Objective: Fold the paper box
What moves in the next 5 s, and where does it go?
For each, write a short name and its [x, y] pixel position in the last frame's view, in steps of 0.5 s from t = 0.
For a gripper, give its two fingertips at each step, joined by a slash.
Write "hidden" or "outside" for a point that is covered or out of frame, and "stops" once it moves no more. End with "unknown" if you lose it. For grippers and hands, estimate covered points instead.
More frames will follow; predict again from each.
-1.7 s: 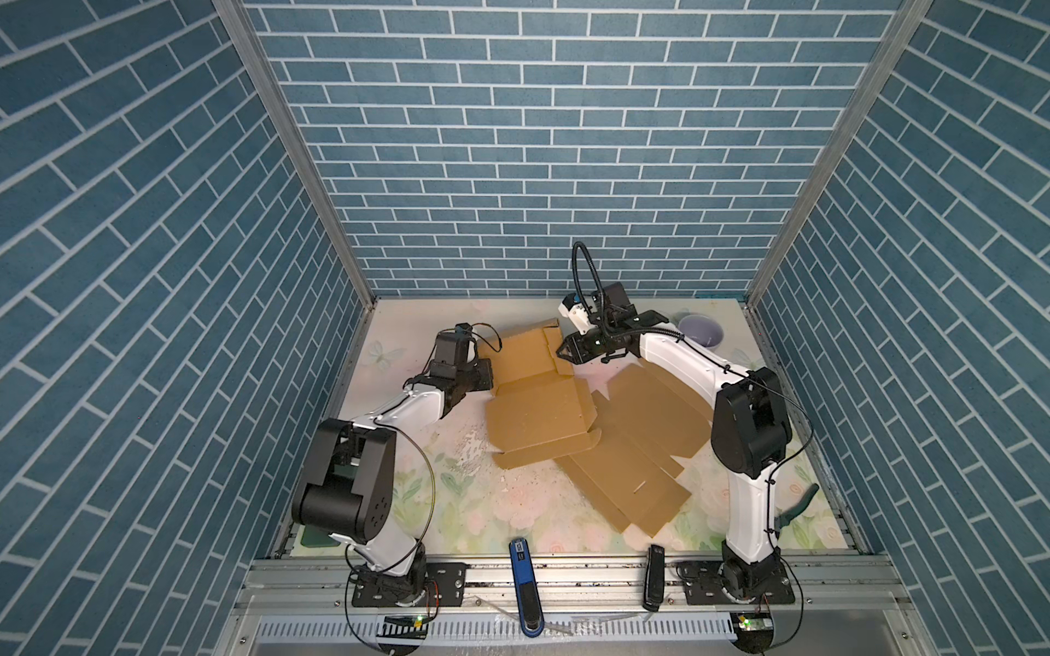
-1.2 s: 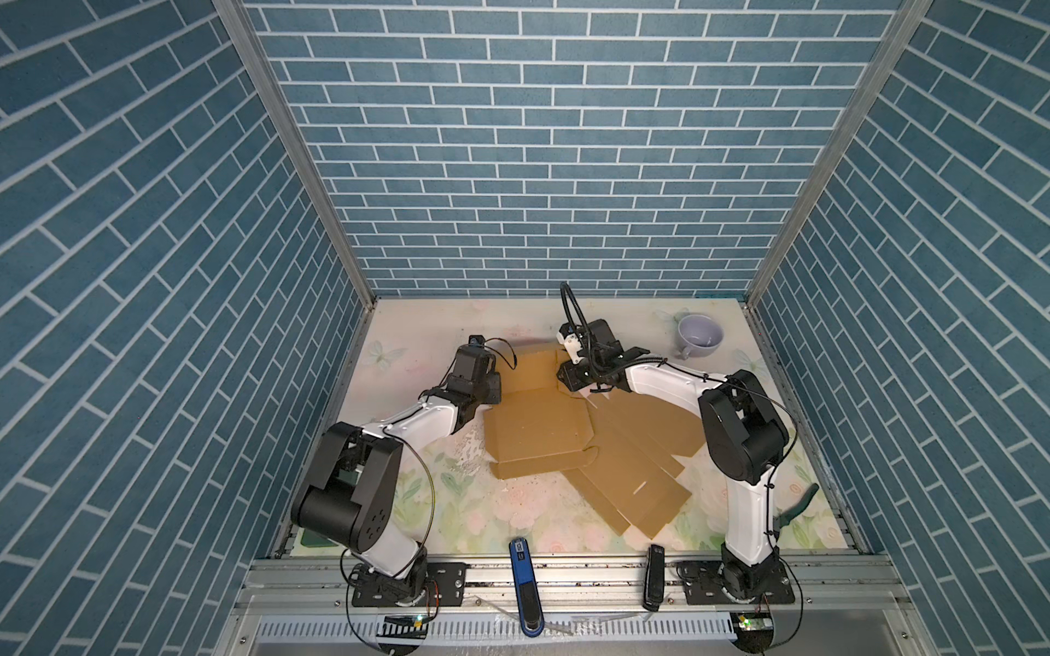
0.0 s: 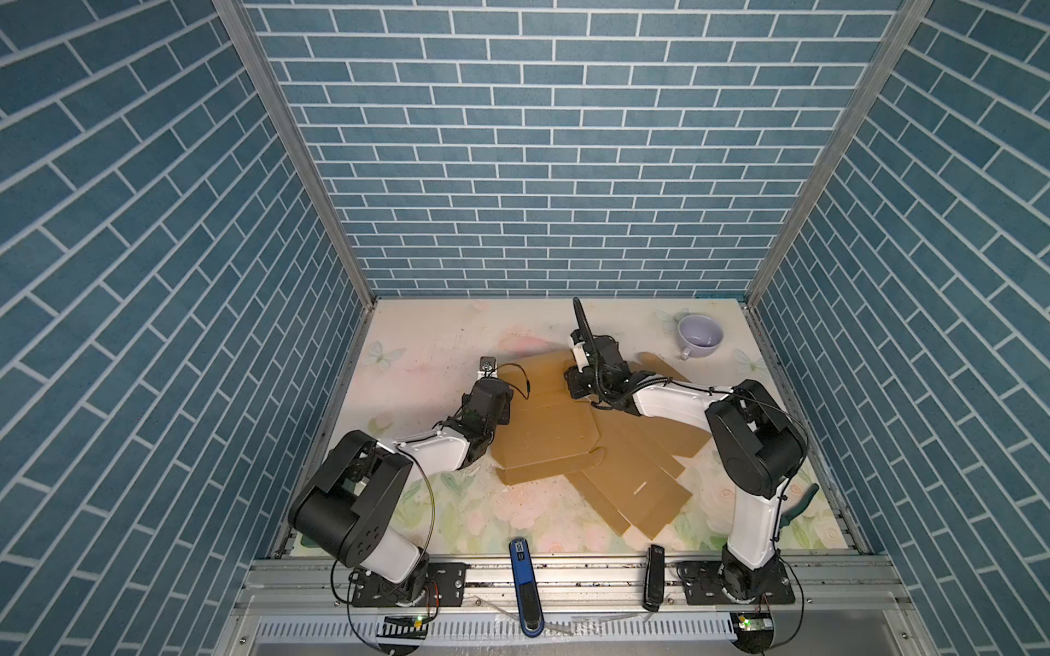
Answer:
robot's right gripper: [566, 374]/[574, 371] [571, 374]/[572, 374] [568, 379]/[573, 378] [567, 380]/[575, 378] [567, 382]/[578, 379] [568, 378]/[586, 373] [582, 383]/[600, 378] [575, 357]/[593, 356] [553, 343]/[570, 342] [545, 353]/[556, 353] [545, 355]/[555, 355]

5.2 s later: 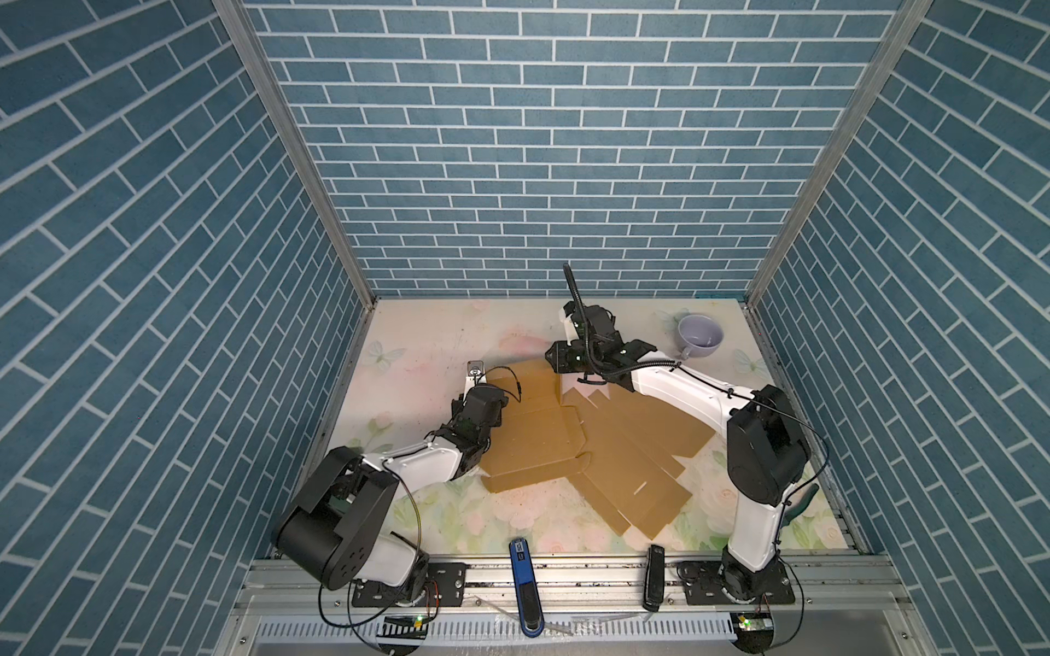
brown cardboard box with lid: [530, 426] [528, 426] [528, 426] [527, 425] [527, 423] [527, 418] [530, 409] [527, 399] [519, 396] [508, 399] [500, 400]
robot's left gripper: [472, 393]/[484, 393] [466, 397]/[481, 396] [464, 402]/[480, 401] [465, 405]/[478, 403] [474, 398]/[480, 397] [478, 390]/[480, 390] [482, 385]/[483, 384] [483, 379]/[484, 379] [472, 396]/[474, 396] [467, 417]/[468, 416] [464, 423]/[466, 422]
robot's right gripper: [545, 355]/[555, 355] [545, 355]/[555, 355] [548, 348]/[559, 347] [552, 343]/[564, 342] [555, 344]/[567, 344] [562, 342]/[573, 342] [571, 344]/[582, 344] [577, 349]/[588, 349] [593, 360]/[604, 361] stops

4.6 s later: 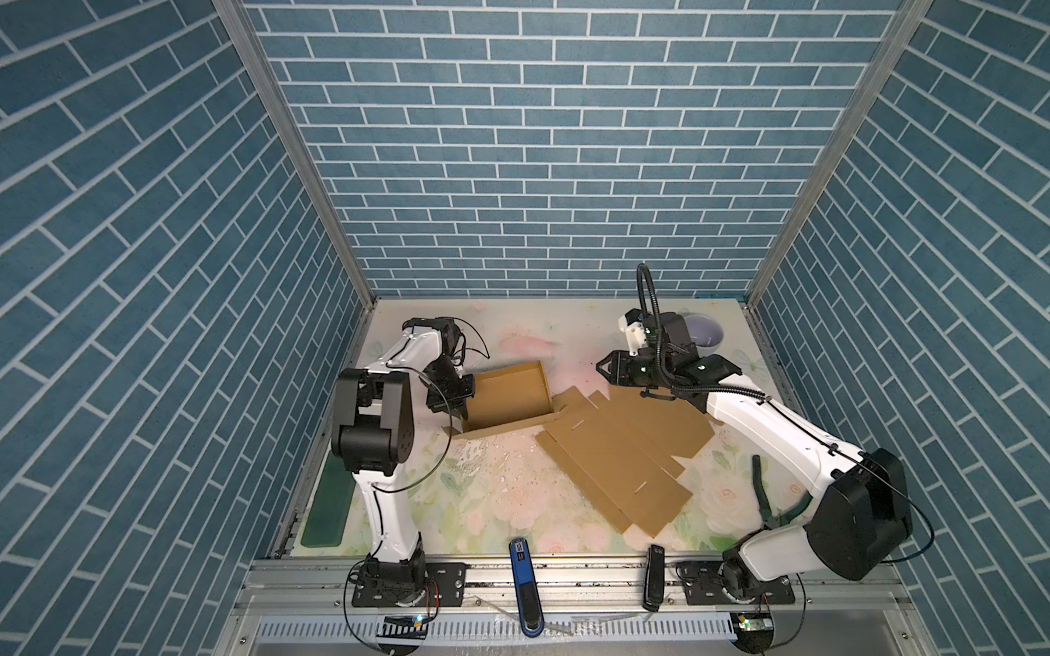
robot's left gripper: [465, 418]/[467, 418] [463, 422]/[465, 422] [458, 422]/[461, 421] [444, 416]/[451, 414] [424, 390]/[440, 385] [392, 402]/[415, 389] [396, 436]/[426, 394] [446, 429]/[472, 388] [461, 420]/[479, 390] [457, 410]/[465, 397] [430, 399]/[433, 395]
robot's right gripper: [598, 366]/[609, 367] [596, 366]/[606, 367] [594, 369]/[604, 371] [591, 373]/[601, 374] [590, 373]/[600, 375] [580, 370]/[589, 371] [577, 369]/[585, 370] [589, 372]/[598, 373] [595, 375]/[604, 377] stops

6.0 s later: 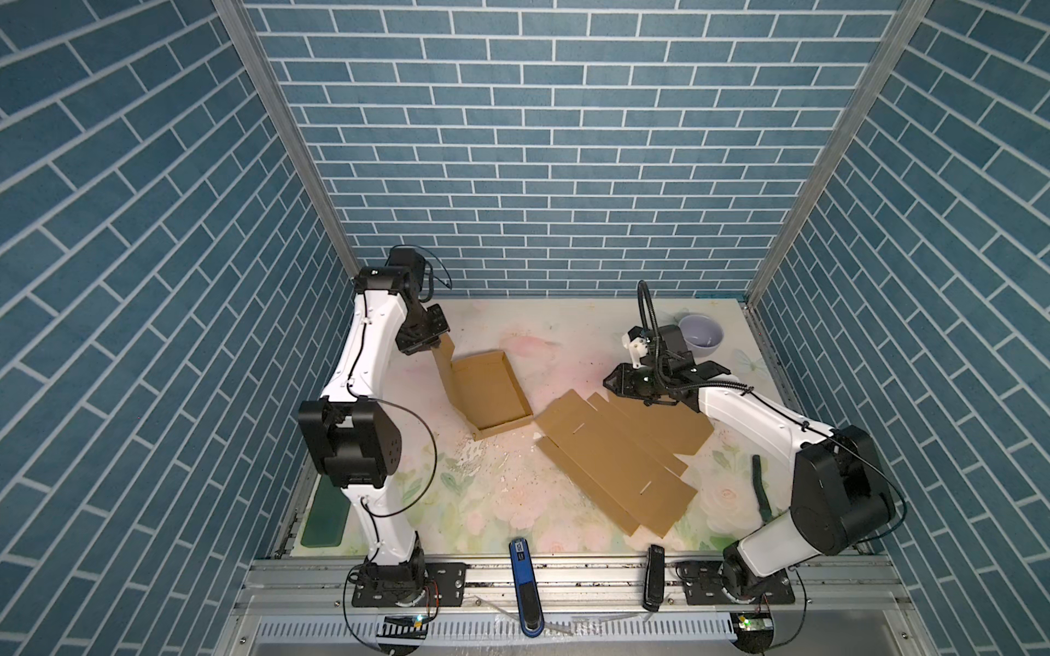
brown cardboard box with lid: [481, 389] [469, 408] [470, 417] [472, 417] [471, 417] [470, 413] [468, 409] [467, 407] [466, 405] [486, 397] [490, 385]
robot's left gripper: [435, 347]/[436, 347] [438, 354]/[439, 353] [459, 364]/[460, 364] [468, 359]/[470, 360] [460, 341]/[481, 350] [419, 403]/[454, 396] [427, 462]/[453, 445] [445, 466]/[463, 449] [452, 464]/[463, 454] [460, 451]/[465, 448] [449, 420]/[453, 419]
robot's right gripper: [605, 382]/[614, 383] [605, 382]/[613, 384] [604, 384]/[612, 386] [603, 381]/[612, 382] [593, 381]/[603, 382] [553, 378]/[562, 375] [536, 393]/[544, 389] [539, 380]/[548, 376] [546, 380]/[554, 376] [555, 381]/[563, 378] [562, 376]/[571, 373]

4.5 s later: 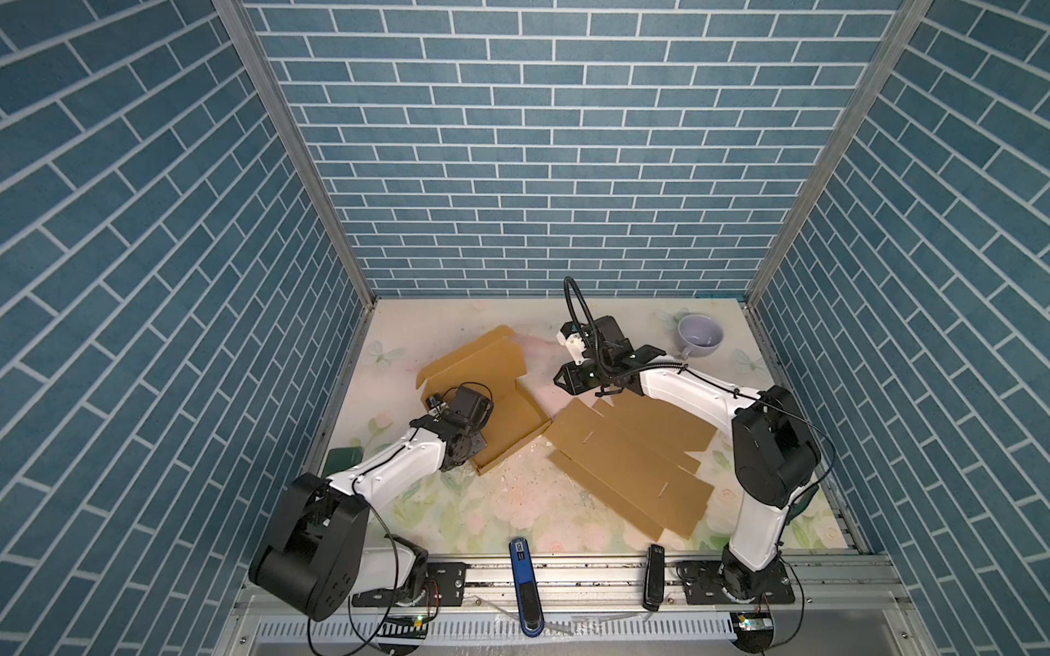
brown cardboard box with lid: [487, 397] [490, 384] [499, 375] stops
robot's left gripper: [460, 449]/[464, 446] [450, 418]/[453, 417] [460, 402]/[464, 402] [450, 394]/[466, 393] [427, 360]/[448, 356] [435, 352]/[454, 351] [439, 344]/[455, 343] [446, 339]/[459, 339] [450, 343]/[459, 343] [455, 344]/[457, 344] [454, 354]/[455, 354]
robot's right gripper: [556, 381]/[564, 378] [562, 376]/[571, 373] [570, 380]/[580, 378] [570, 377]/[580, 375] [567, 367]/[577, 364] [550, 351]/[562, 348] [542, 347]/[554, 344] [539, 344]/[550, 341] [536, 342]/[543, 341] [534, 344]/[537, 344] [532, 345]/[535, 345]

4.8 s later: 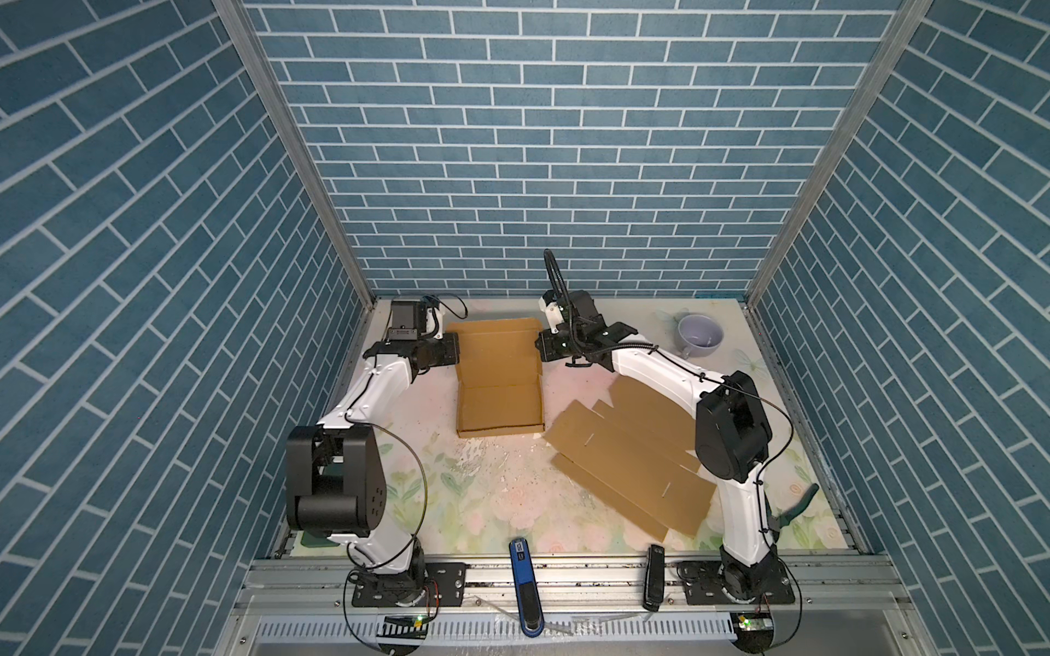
brown cardboard box with lid: [499, 377] [499, 384] [498, 386] [497, 389] [500, 395] [505, 403] stops
robot's left gripper: [456, 348]/[457, 347] [451, 362]/[451, 362] [451, 377]/[452, 377] [451, 377]/[452, 377] [453, 384]/[453, 384] [454, 388]/[455, 387] [456, 391]/[457, 391] [457, 395]/[458, 395] [457, 405]/[458, 405] stops
robot's right gripper: [534, 344]/[537, 344] [528, 347]/[530, 347] [530, 365]/[532, 364] [527, 367]/[533, 364] [529, 374]/[535, 372] [530, 375]/[538, 371] [533, 379]/[540, 376] [532, 385]/[538, 383] [534, 396]/[540, 394] [533, 396]/[544, 391] [538, 393]/[551, 388]

